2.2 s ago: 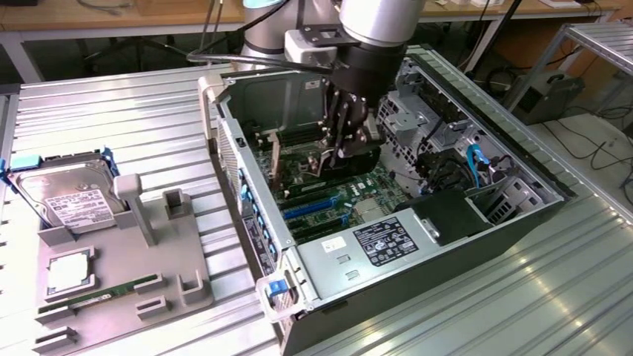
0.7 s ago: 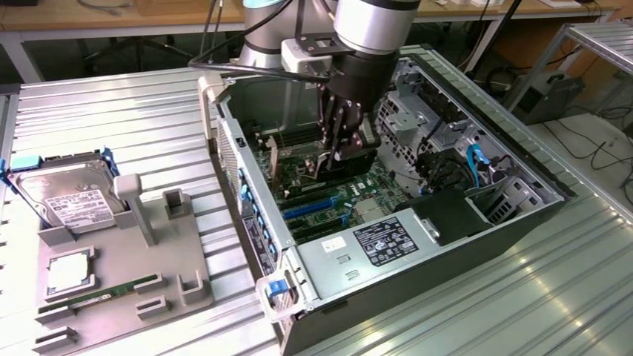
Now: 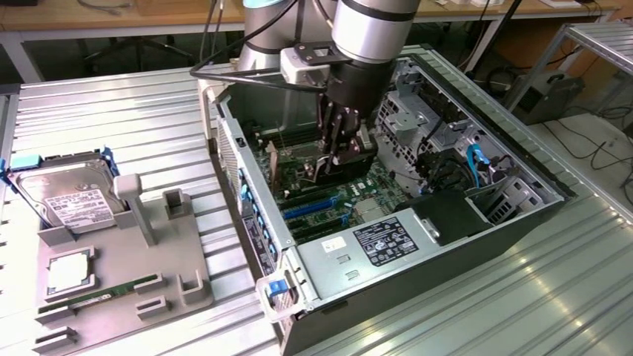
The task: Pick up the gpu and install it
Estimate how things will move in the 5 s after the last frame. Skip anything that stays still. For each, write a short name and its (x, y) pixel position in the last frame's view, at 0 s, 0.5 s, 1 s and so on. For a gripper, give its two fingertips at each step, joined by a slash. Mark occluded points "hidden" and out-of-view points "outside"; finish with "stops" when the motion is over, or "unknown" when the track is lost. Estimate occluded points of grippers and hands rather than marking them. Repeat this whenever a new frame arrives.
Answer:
black graphics card: (325, 173) (325, 174) (324, 174) (324, 176) (322, 180) (321, 185) (319, 189) (319, 190) (318, 191) stops
gripper: (328, 163)/(333, 171) (328, 164)/(333, 172) (328, 164)/(333, 172) (328, 164)/(332, 172) (325, 169)/(329, 177) (323, 174)/(327, 182) (322, 178)/(326, 186) (321, 179)/(326, 187) (320, 181)/(324, 189) stops

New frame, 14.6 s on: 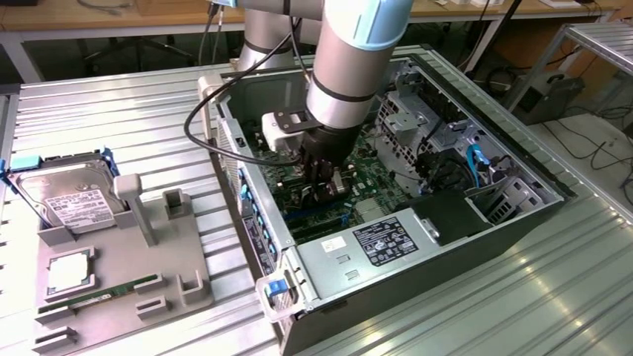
gripper: (309, 189)/(314, 200) (309, 188)/(314, 201) (309, 185)/(315, 198) (311, 175)/(318, 188) (313, 175)/(317, 181) (310, 180)/(310, 180) stops

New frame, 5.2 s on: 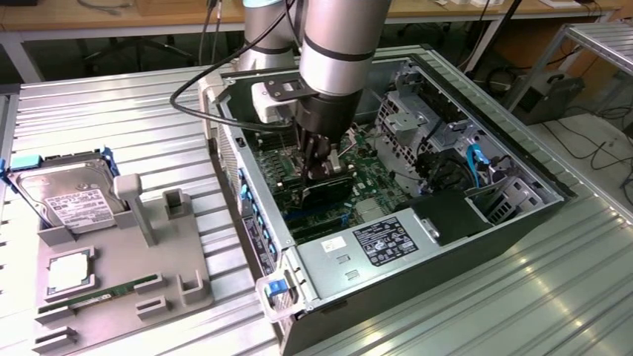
gripper: (309, 181)/(310, 182) (308, 179)/(311, 184) (305, 177)/(313, 192) (303, 179)/(313, 197) stops

